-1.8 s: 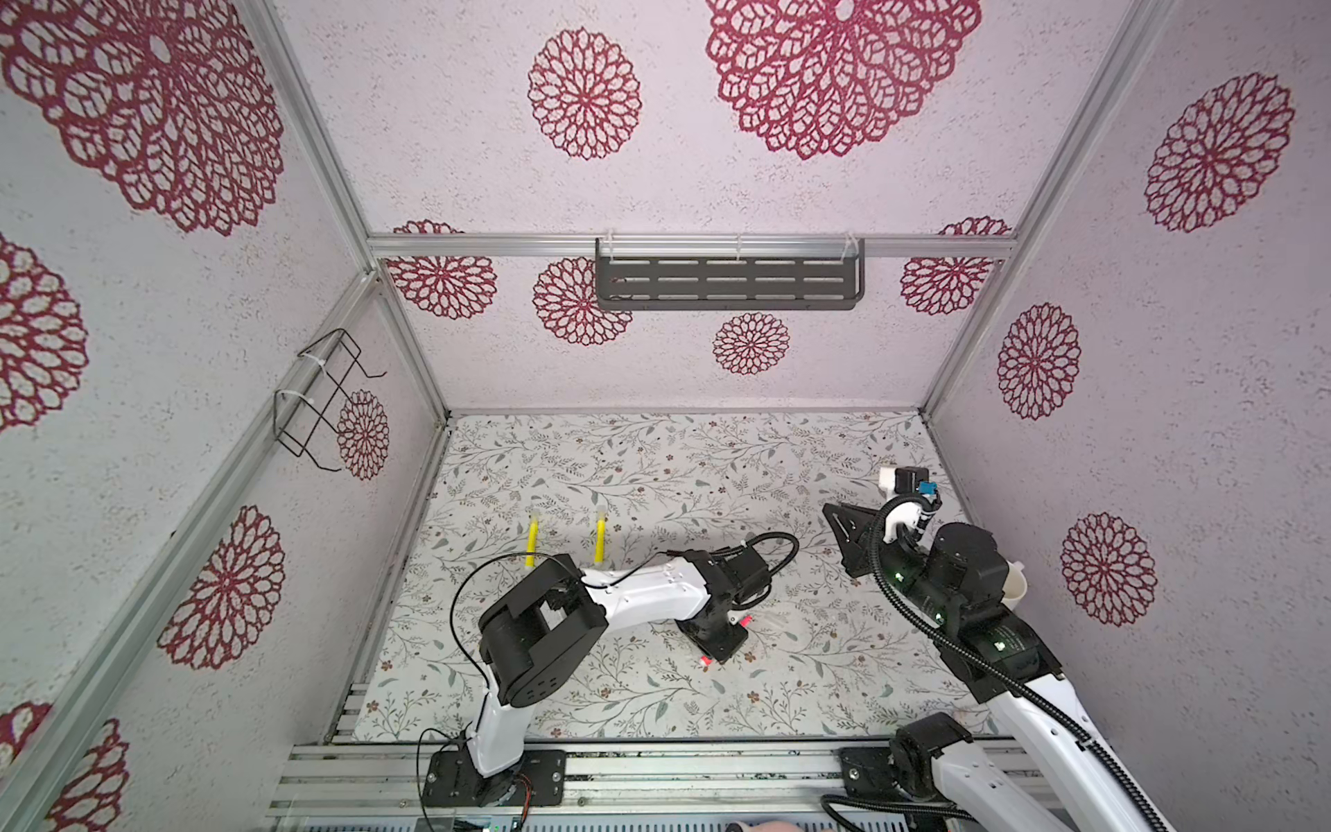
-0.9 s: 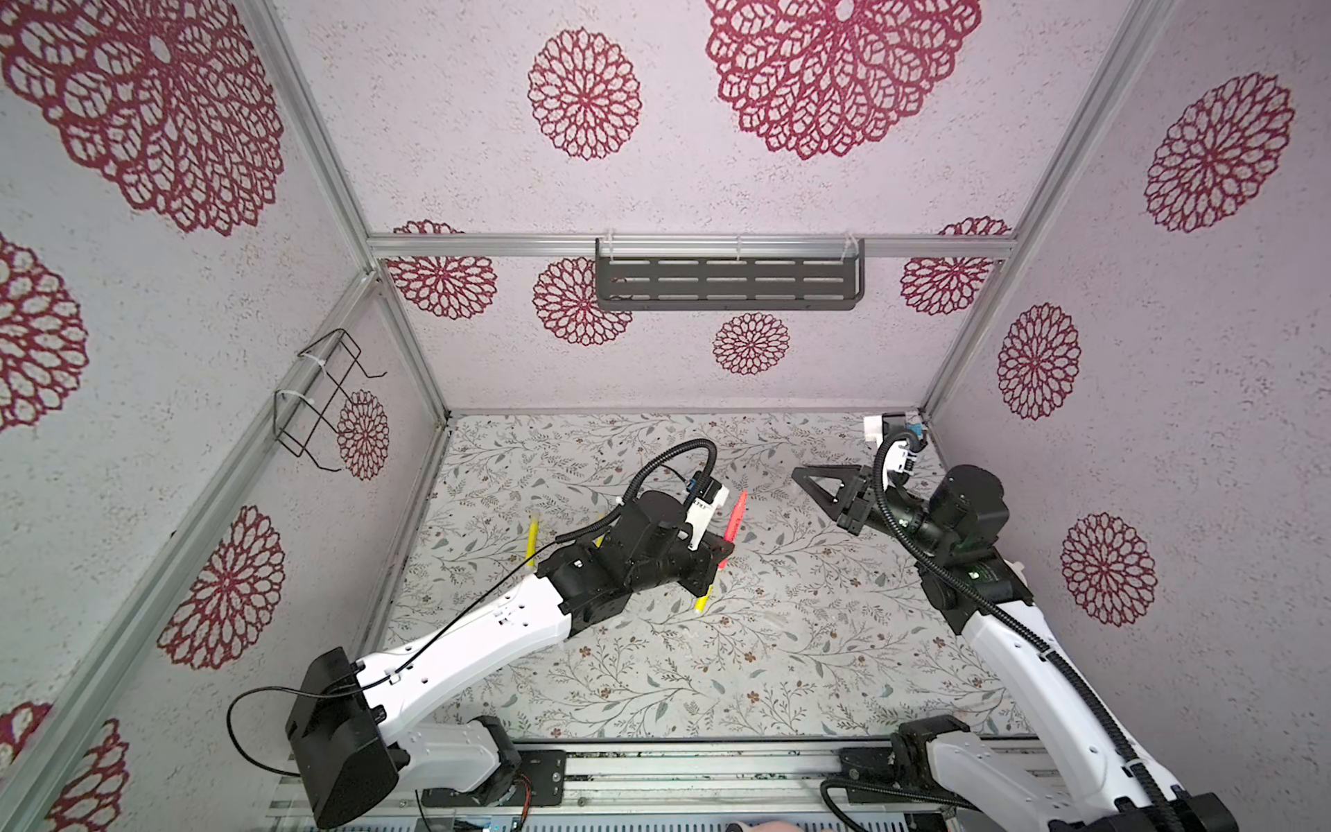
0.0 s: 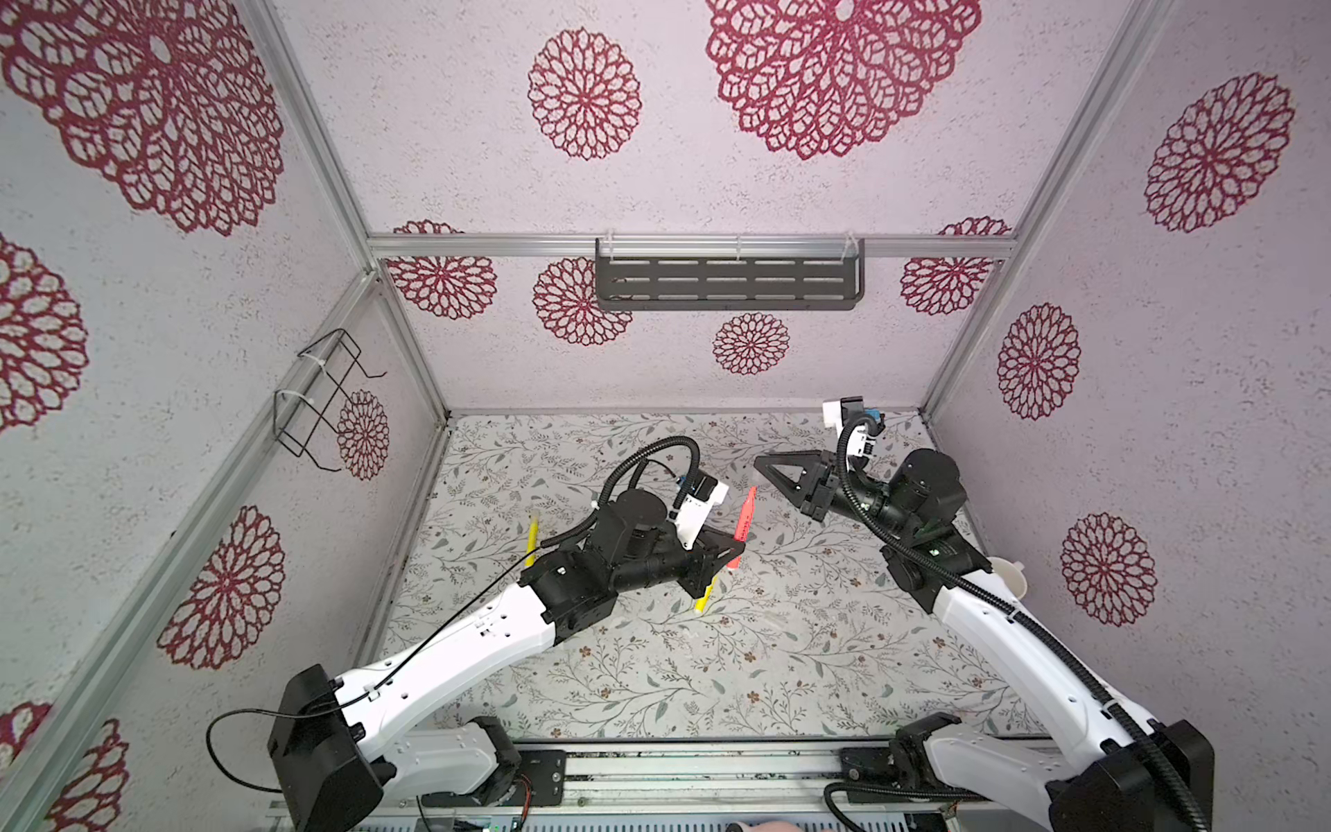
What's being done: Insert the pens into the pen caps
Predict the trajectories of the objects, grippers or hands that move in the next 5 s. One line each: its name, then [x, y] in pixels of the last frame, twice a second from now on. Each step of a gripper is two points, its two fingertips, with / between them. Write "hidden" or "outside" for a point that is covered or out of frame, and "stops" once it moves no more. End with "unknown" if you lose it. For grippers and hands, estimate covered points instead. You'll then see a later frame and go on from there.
pink highlighter pen: [742, 526] [742, 526] [742, 526] [742, 527] [741, 528] [736, 528] [727, 531] [715, 534] [699, 526] [661, 493] [613, 508]
clear pen cap: [755, 466] [753, 468] [751, 471] [750, 476] [745, 485] [742, 489] [732, 494] [721, 497] [701, 491] [657, 460] hidden
robot's left gripper: [736, 543]/[741, 546] [737, 543]/[741, 547] [736, 541]/[740, 545] [735, 542]/[740, 546] [735, 541]/[740, 544] [731, 538]/[736, 541] [721, 539]/[726, 542] [710, 539]/[715, 542] [700, 533]/[705, 536] [658, 503]/[663, 505] [606, 523]/[611, 523]
robot's right gripper: [758, 459]/[760, 457] [756, 461]/[758, 458] [754, 465]/[756, 462] [754, 468]/[756, 465] [745, 480]/[748, 477] [743, 485]/[746, 482] [729, 491]/[733, 487] [716, 496]/[720, 493] [702, 497]/[706, 493] [662, 522]/[690, 499] [697, 508]/[726, 482]

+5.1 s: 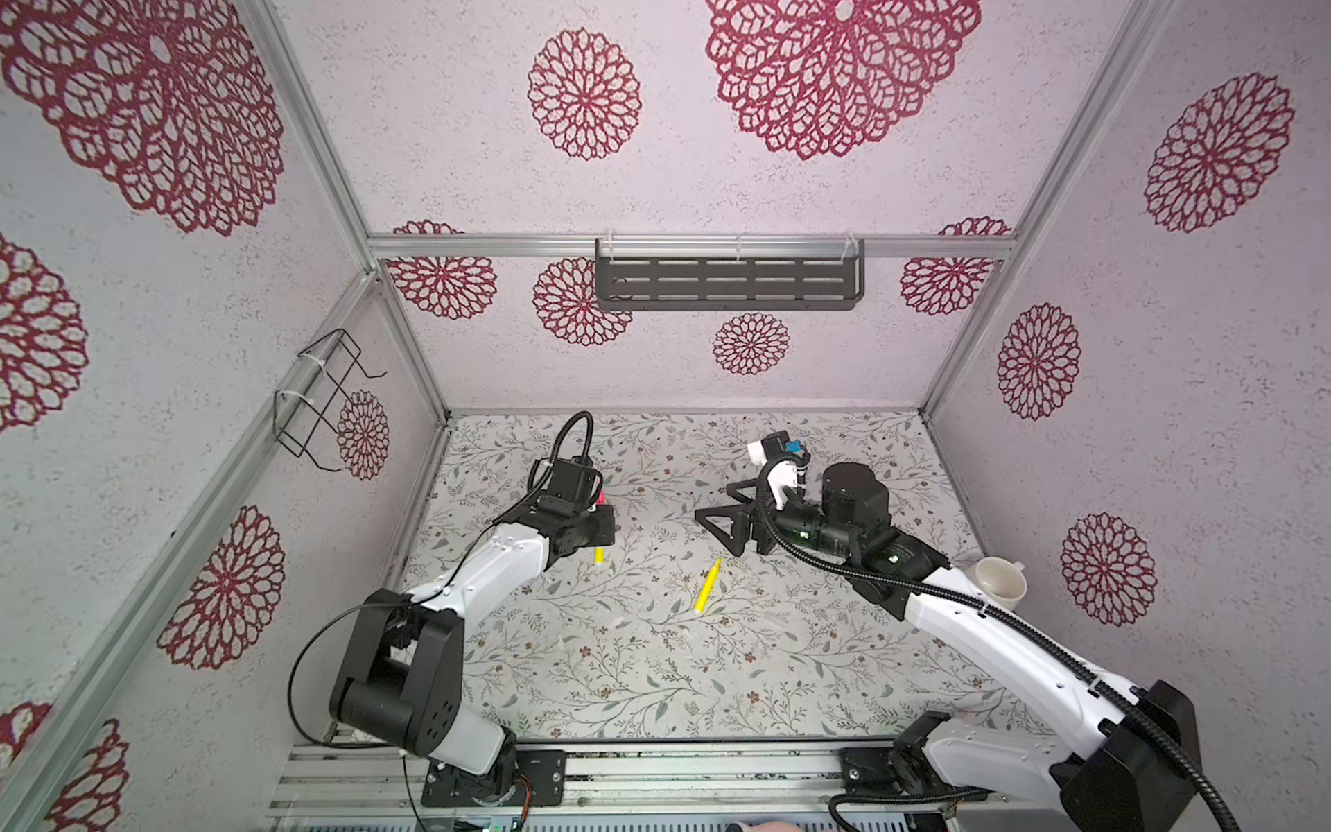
pink highlighter pen: [603, 514] [576, 538] stops
yellow highlighter pen: [707, 587] [707, 587] [707, 587] [707, 587] [707, 587] [707, 587] [707, 587] [699, 553] [676, 526] [662, 531] [654, 532]
robot's left gripper: [599, 525]/[604, 524] [573, 546]/[578, 545] [554, 551]/[588, 543] [650, 502]/[690, 507] [681, 567]/[713, 575] [689, 590]/[712, 597] [702, 598]/[709, 600] [686, 570]/[693, 572] [664, 542]/[672, 544] [650, 545]/[657, 547] [642, 546]/[650, 548]
robot's right gripper: [697, 513]/[726, 488] [702, 525]/[732, 502] [722, 511]/[757, 493] [788, 482]/[837, 491] [827, 514]/[870, 541] [824, 514]/[865, 541] [825, 511]/[866, 537] [821, 527]/[858, 555] [807, 571]/[839, 620] [777, 592]/[794, 634] [760, 586]/[772, 618]

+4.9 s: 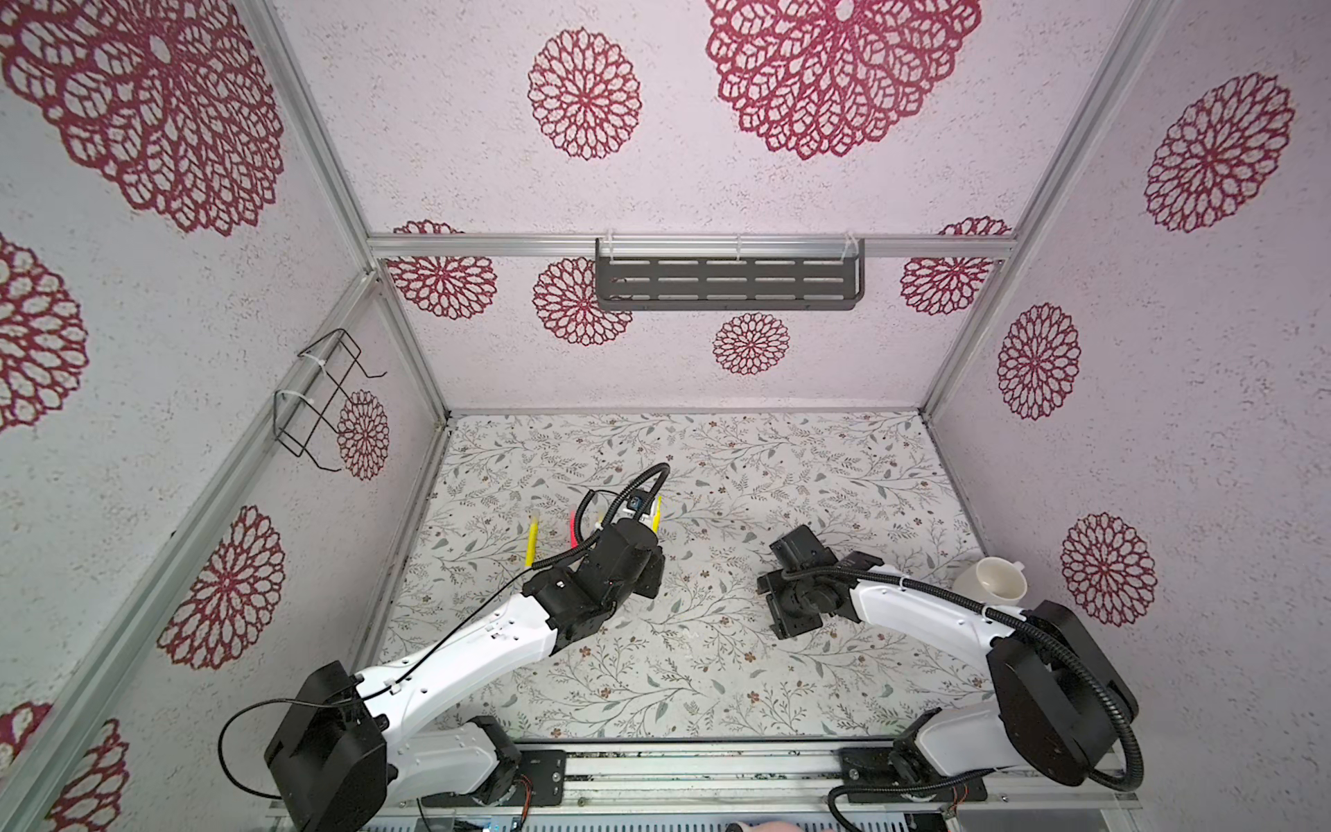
yellow highlighter pen: [655, 532] [649, 530] [643, 530] [636, 528] [629, 527] [621, 526] [621, 531] [620, 531] [620, 530] [621, 529] [643, 526]
robot's left gripper: [644, 545]/[651, 547] [639, 544]/[647, 546] [636, 544]/[644, 546] [630, 545]/[637, 546] [625, 541]/[633, 543] [614, 539]/[622, 540] [614, 544]/[622, 545] [616, 544]/[624, 546] [617, 544]/[624, 545] [616, 543]/[623, 544] [641, 546]/[648, 549]
robot's right gripper: [762, 592]/[773, 625] [758, 589]/[770, 619] [766, 599]/[772, 626] [777, 604]/[780, 627] [774, 593]/[778, 609] [773, 542]/[798, 563] [762, 581]/[793, 581] [765, 603]/[791, 600] [762, 615]/[783, 612] [764, 612]/[771, 611] [761, 472]/[767, 473]

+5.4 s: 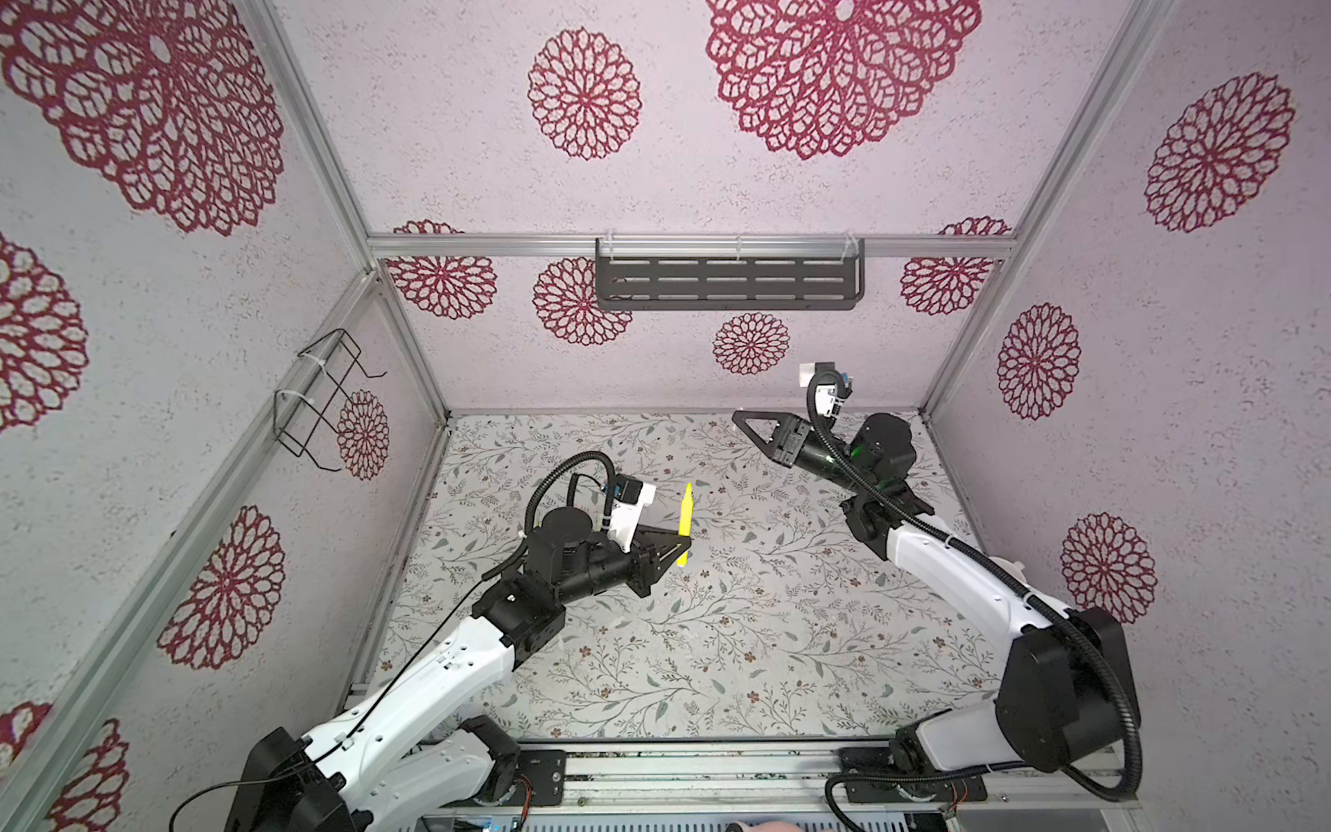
clear pen cap: [734, 418] [713, 422] [702, 437] [695, 447] [693, 452] [693, 457] [691, 467] [687, 473] stops
robot's right gripper: [737, 414]/[738, 414] [715, 418]/[716, 417] [693, 433]/[696, 431] [697, 442]/[701, 439] [692, 448]/[696, 446] [692, 453]/[696, 450] [687, 460]/[691, 457] [682, 468]/[687, 466] [684, 472]/[690, 470] stops

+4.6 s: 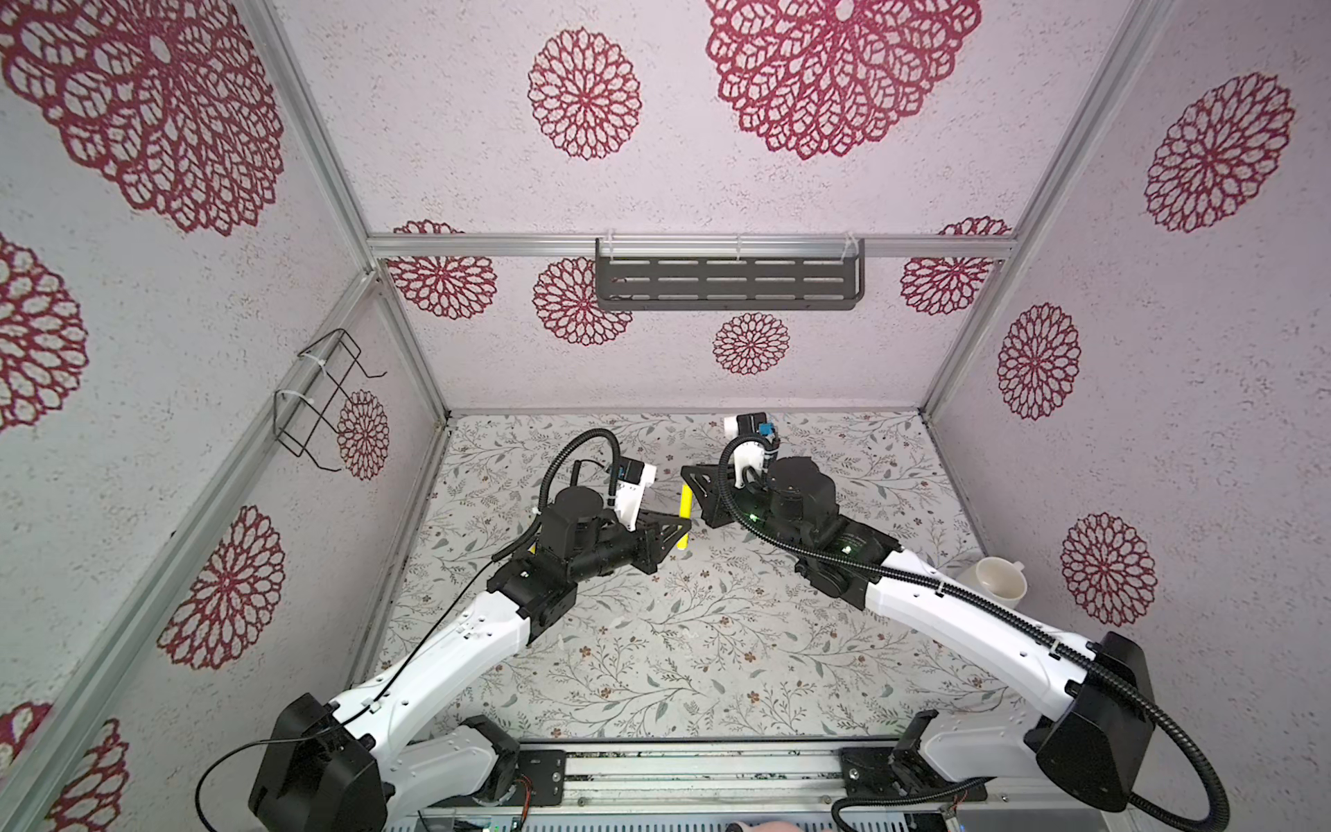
yellow highlighter pen: [684, 514] [678, 518] [668, 510] [637, 486] [653, 512] [632, 549] [618, 547] stops
clear pen cap: [686, 478] [680, 480] [666, 473] [631, 452] [655, 485] hidden hidden hidden [616, 522] stops
robot's left gripper: [679, 518]/[685, 520] [675, 519]/[679, 521] [670, 517]/[675, 518] [639, 506]/[644, 506] [651, 528]/[658, 528] [630, 553]/[636, 553] [614, 550]/[621, 550] [598, 538]/[621, 538] [579, 495]/[607, 494] [536, 469]/[572, 466] [472, 503]/[520, 492]
robot's right gripper: [683, 473]/[689, 471] [675, 480]/[681, 478] [669, 474]/[675, 472] [685, 481]/[721, 455] [714, 490]/[758, 467] [722, 496]/[768, 477] [731, 500]/[778, 483] [732, 498]/[779, 482] [756, 486]/[808, 475] [818, 467]/[877, 469] [858, 507]/[922, 516]

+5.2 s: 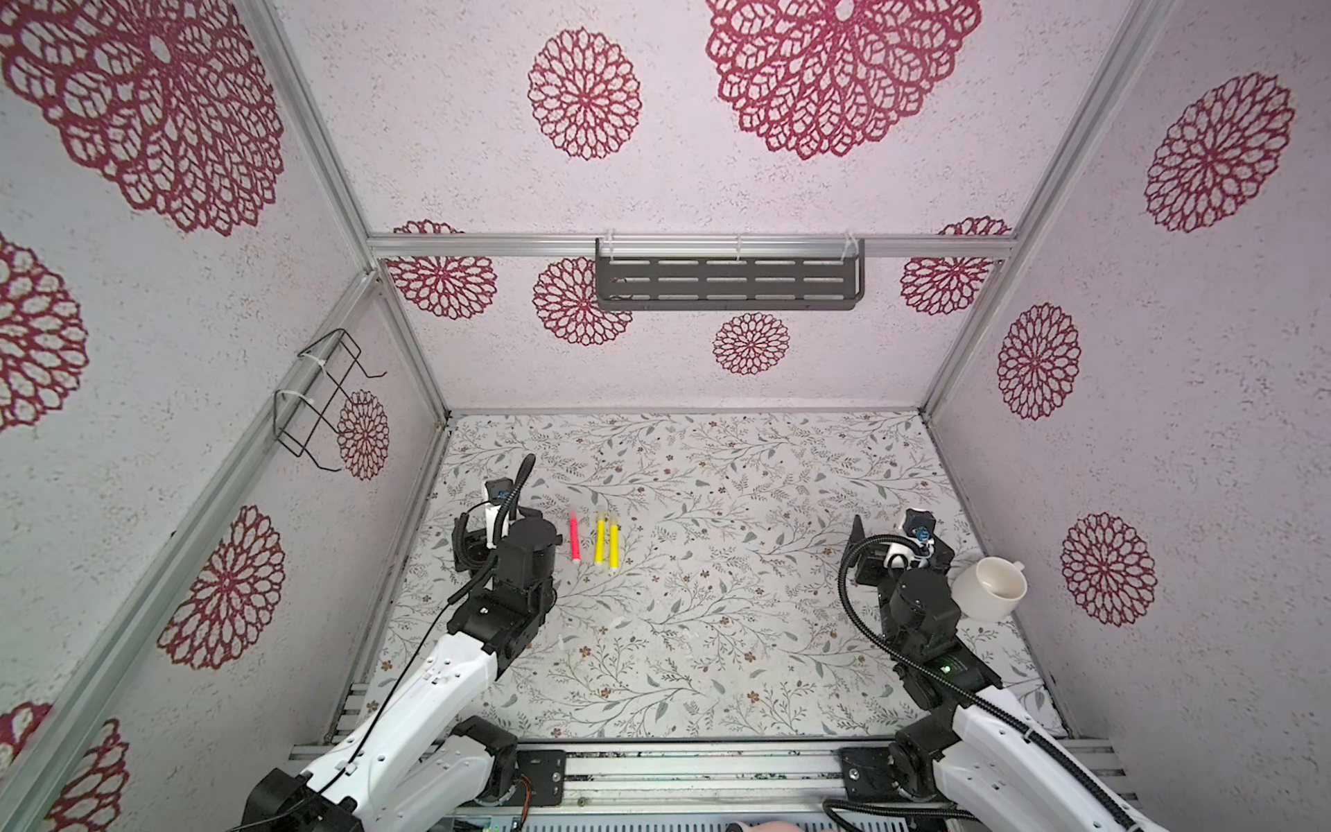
robot's left gripper: [458, 523]/[510, 509] [441, 577]/[499, 555] [445, 581]/[504, 560] [441, 576]/[499, 552] [432, 573]/[489, 545] [426, 569]/[482, 539] [434, 559]/[488, 532] [449, 541]/[504, 520] [473, 526]/[529, 517] [464, 515]/[519, 507] [457, 512]/[509, 501]
robot's right gripper: [858, 518]/[921, 527] [867, 560]/[930, 570] [873, 558]/[936, 571] [871, 542]/[932, 557] [875, 536]/[935, 553] [883, 538]/[943, 555] [868, 544]/[926, 554] [860, 542]/[917, 549] [855, 539]/[912, 544] [859, 521]/[914, 527] [866, 527]/[920, 537]

